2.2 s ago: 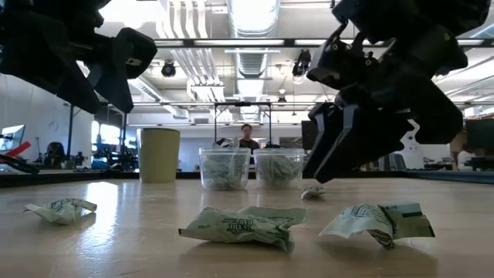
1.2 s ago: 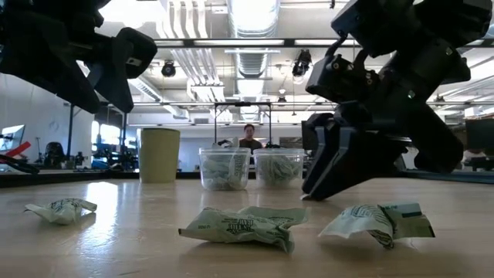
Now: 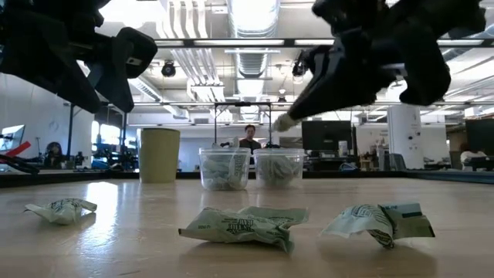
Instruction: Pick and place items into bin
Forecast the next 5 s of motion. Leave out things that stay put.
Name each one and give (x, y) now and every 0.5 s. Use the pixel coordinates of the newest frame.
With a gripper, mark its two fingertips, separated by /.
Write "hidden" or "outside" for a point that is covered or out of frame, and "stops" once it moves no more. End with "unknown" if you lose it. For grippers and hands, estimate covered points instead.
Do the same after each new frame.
small crumpled paper wrapper: (285, 123) (286, 116) (288, 109) (287, 112) (284, 130) (282, 142) (281, 144) (280, 147) stops
crumpled paper wrapper: (62, 211) (62, 211) (62, 211) (62, 211) (62, 211) (62, 211) (62, 211) (62, 212) (63, 214) (65, 212) (146, 148)
robot's left gripper: (128, 109)/(102, 109) (129, 109)/(103, 110) (129, 109)/(104, 110) (131, 109)/(105, 110) (132, 109)/(107, 109) (132, 109)/(107, 109) (132, 109)/(107, 110) (109, 125)/(75, 123) (87, 197)/(41, 203) (76, 215)/(53, 219) (165, 142)/(162, 144)
robot's right gripper: (291, 119)/(291, 119) (291, 98)/(291, 98) (292, 101)/(292, 101) (283, 107)/(283, 107) (279, 135)/(279, 135) (277, 136)/(277, 136) (276, 138)/(277, 138) (285, 88)/(283, 91) (315, 9)/(307, 17) stops

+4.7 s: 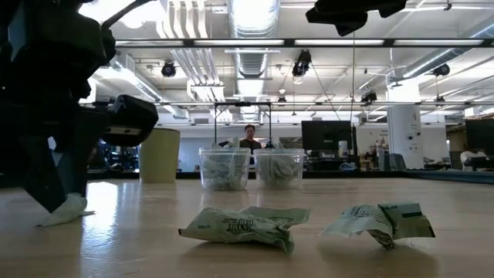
crumpled paper wrapper: (66, 211) (199, 106) (216, 113) (226, 117) (229, 122) (228, 156) stops
robot's left gripper: (71, 214)/(68, 215) (191, 108)/(190, 110) (217, 118)/(216, 120) (218, 120)/(217, 122) (219, 122)/(219, 125) (217, 113)/(216, 121) (185, 120)/(170, 125) (170, 128)/(153, 133) stops
robot's right gripper: (316, 11)/(309, 18) (314, 13)/(308, 19) (314, 13)/(308, 19) (315, 15)/(309, 20) (316, 19)/(311, 24) (333, 29)/(325, 36) (404, 97)/(384, 105) (427, 160)/(382, 164) (411, 155)/(351, 160) (444, 225)/(365, 214) (410, 236)/(382, 229)

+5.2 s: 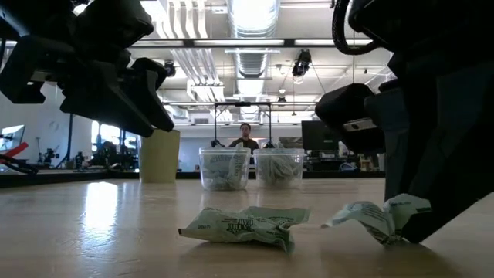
twisted paper wrapper: (379, 218) (328, 129) (290, 108) (284, 126) (285, 140) (284, 155) stops
crumpled paper wrapper with logo: (245, 227) (245, 227) (245, 227) (245, 227) (245, 227) (245, 227) (246, 226) (250, 223) (255, 214) (261, 203) (245, 141)
robot's left gripper: (170, 129)/(152, 134) (170, 129)/(153, 134) (170, 129)/(153, 134) (170, 129)/(153, 134) (170, 129)/(153, 134) (171, 115)/(146, 116) (195, 153)/(149, 168) (246, 194)/(197, 218) (254, 219)/(210, 247) (231, 236)/(229, 238) (234, 135)/(234, 135)
robot's right gripper: (398, 233)/(395, 233) (345, 141)/(344, 141) (295, 104)/(295, 104) (295, 126)/(295, 126) (297, 142)/(297, 141) (303, 133)/(304, 126) (314, 96)/(313, 92) (319, 87)/(318, 85) stops

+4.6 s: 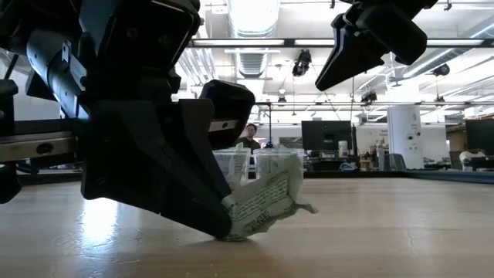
crumpled paper wrapper with logo: (262, 201) (240, 126) (229, 107) (225, 121) (226, 131) (228, 145) stops
robot's left gripper: (230, 234)/(229, 234) (234, 123)/(234, 124) (209, 115)/(209, 115) (215, 130)/(215, 130) (214, 129)/(213, 135) (219, 95)/(220, 109) outside outside (151, 28)/(152, 25) (131, 57)/(131, 53) (128, 62)/(125, 56)
robot's right gripper: (319, 88)/(319, 86) (320, 89)/(319, 87) (320, 90)/(319, 89) (321, 92)/(320, 90) (322, 93)/(321, 91) (312, 84)/(312, 82) (297, 16)/(296, 14) outside (343, 24)/(342, 27) (357, 45)/(355, 47) (382, 39)/(378, 42)

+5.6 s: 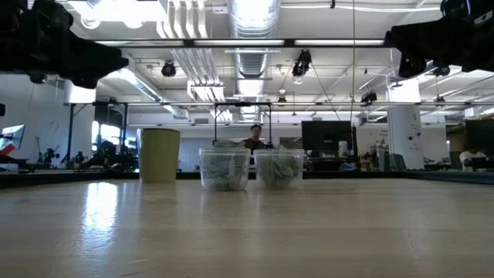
robot's left gripper: (127, 68)/(121, 62) (127, 67)/(119, 62) (131, 81)/(122, 78) (128, 65)/(119, 60) (125, 61)/(115, 55) stops
robot's right gripper: (388, 33)/(385, 36) (389, 43)/(385, 46) (390, 72)/(386, 74) (389, 55)/(385, 57) (409, 12)/(405, 15) (409, 36)/(404, 38) (400, 60)/(395, 62) stops

